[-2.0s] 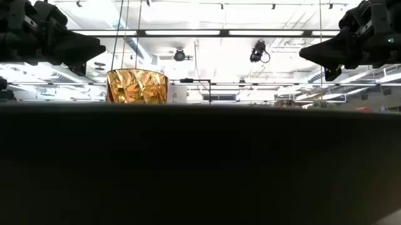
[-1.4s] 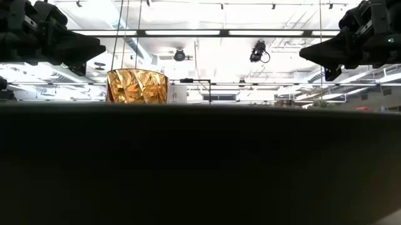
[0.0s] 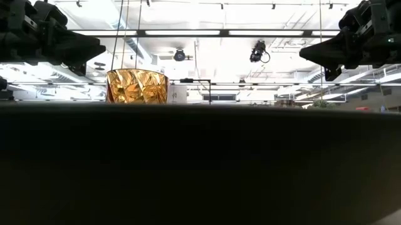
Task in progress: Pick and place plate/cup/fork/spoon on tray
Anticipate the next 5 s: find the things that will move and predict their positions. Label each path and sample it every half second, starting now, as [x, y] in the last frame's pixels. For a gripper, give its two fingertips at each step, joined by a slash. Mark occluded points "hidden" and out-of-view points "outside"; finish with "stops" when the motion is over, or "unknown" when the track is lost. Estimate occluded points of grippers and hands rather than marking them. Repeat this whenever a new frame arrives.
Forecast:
gold faceted cup: [138, 116] [138, 116] [138, 116] [138, 116] [138, 116] [138, 116] [138, 116] [137, 116] [136, 116] [143, 108] [178, 94]
left gripper: [100, 41]/[106, 49] [101, 35]/[106, 45] [104, 34]/[109, 46] [108, 37]/[114, 49] [118, 40]/[124, 51] [125, 70]/[132, 73] [131, 91]/[136, 89] [138, 104]/[136, 101] [144, 112]/[139, 109] [151, 103]/[146, 101] [177, 82]/[176, 79]

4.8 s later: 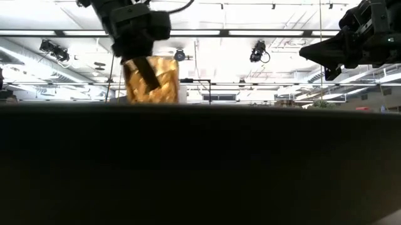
gold faceted cup: [154, 96] [215, 92] [238, 105] [261, 117] hidden hidden hidden hidden hidden hidden hidden
left gripper: [155, 89]/[152, 88] [209, 70]/[212, 66] [232, 89]/[235, 86] [255, 108]/[258, 106] [254, 110]/[256, 108] [253, 112]/[255, 110] [252, 114]/[254, 112] [236, 119]/[240, 117] [237, 118]/[240, 116] [244, 120]/[252, 117] [248, 123]/[258, 120]

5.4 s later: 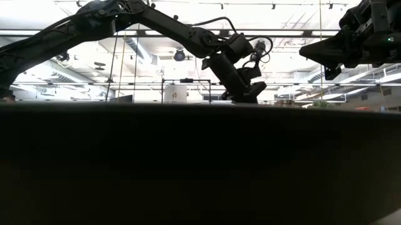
dark round plate: [197, 165] [197, 165] [197, 165] [197, 165] [197, 165] [197, 165] [197, 165] [197, 165] [210, 140] [234, 93] [246, 75]
left gripper: [251, 124]/[261, 120] [211, 104]/[221, 103] [170, 84]/[182, 86] [134, 75]/[146, 78] [107, 81]/[114, 81] [96, 100]/[101, 97] [97, 126]/[101, 123] [98, 153]/[100, 149] [112, 132]/[115, 127] [139, 92]/[142, 87] [168, 78]/[171, 73]

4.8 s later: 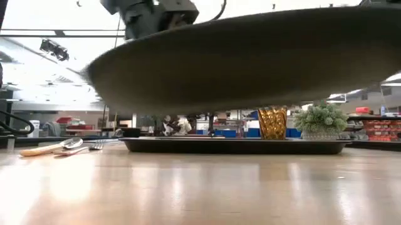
dark round plate: [251, 62] [237, 100] [254, 122] [257, 129] [256, 134] [256, 139] [256, 139] [256, 139] [265, 139] [269, 139] [269, 139]
left gripper: [157, 65]/[160, 60] [190, 103]/[193, 99] [211, 125]/[215, 121] [212, 130]/[216, 126] [210, 134]/[215, 130] [207, 137]/[212, 132] [188, 131]/[191, 129] [191, 136]/[193, 134] [204, 139]/[207, 137] [168, 126]/[170, 125] [110, 122]/[126, 121]

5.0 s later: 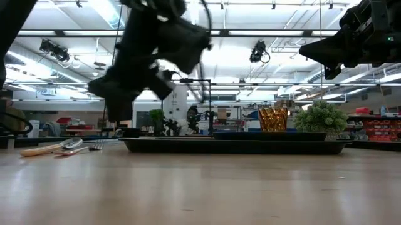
metal fork with reddish handle: [80, 149] [80, 149] [80, 149] [76, 150] [70, 150] [81, 142] [139, 115] [177, 105] hidden hidden hidden
spoon with wooden handle: [52, 148] [52, 148] [52, 148] [51, 148] [46, 147] [39, 147] stops
left gripper: [112, 122]/[128, 121] [84, 120]/[88, 119] [80, 138]/[92, 137] [79, 148]/[89, 151] [84, 150]/[88, 151] [95, 144]/[98, 144] [142, 116]/[146, 116] [178, 110]/[182, 109] [178, 120]/[184, 118] [179, 130]/[185, 126] [160, 131]/[162, 127]

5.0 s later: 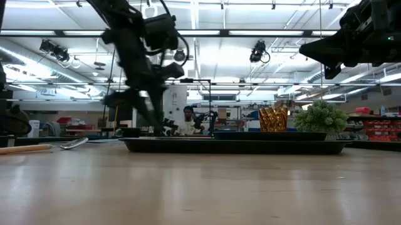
spoon with wooden handle: [39, 147] [39, 147] [39, 147] [39, 147] [39, 147] [40, 147] [43, 147] [84, 131] [125, 114] [142, 117] [154, 124]
left gripper: [160, 131]/[162, 127] [68, 122]/[73, 124] [73, 122]/[78, 123] [52, 131]/[56, 134] [51, 142]/[55, 144] [41, 149]/[46, 153] [43, 150]/[46, 153] [84, 133]/[88, 133] [125, 116]/[131, 113] [141, 120]/[147, 117] [150, 129]/[157, 126]

